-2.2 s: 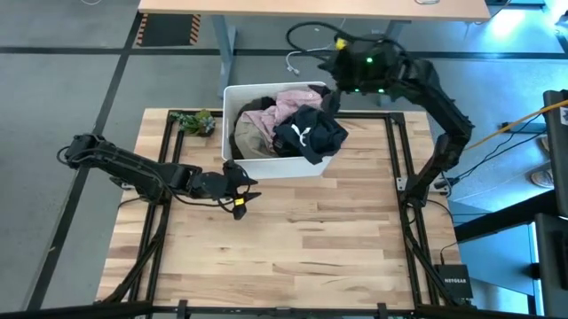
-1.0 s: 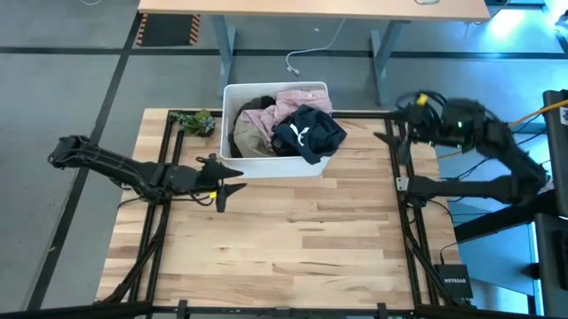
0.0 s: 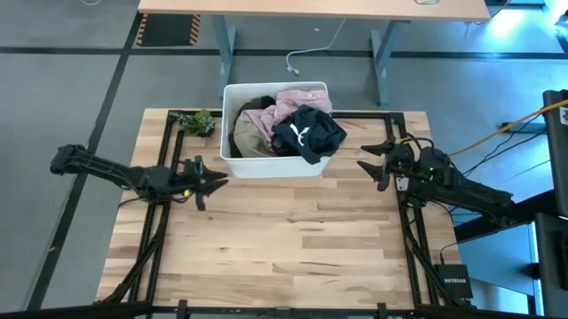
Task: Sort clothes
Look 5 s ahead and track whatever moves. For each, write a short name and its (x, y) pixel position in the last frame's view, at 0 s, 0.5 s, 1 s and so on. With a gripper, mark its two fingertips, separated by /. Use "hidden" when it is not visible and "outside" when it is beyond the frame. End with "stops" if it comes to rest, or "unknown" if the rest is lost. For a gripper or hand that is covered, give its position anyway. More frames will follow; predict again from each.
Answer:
robot's left gripper: (228, 176)/(229, 180) (219, 178)/(219, 178) stops
robot's right gripper: (357, 162)/(361, 148) (357, 162)/(361, 148) (353, 166)/(357, 152) (353, 162)/(355, 155) (352, 161)/(352, 161) stops

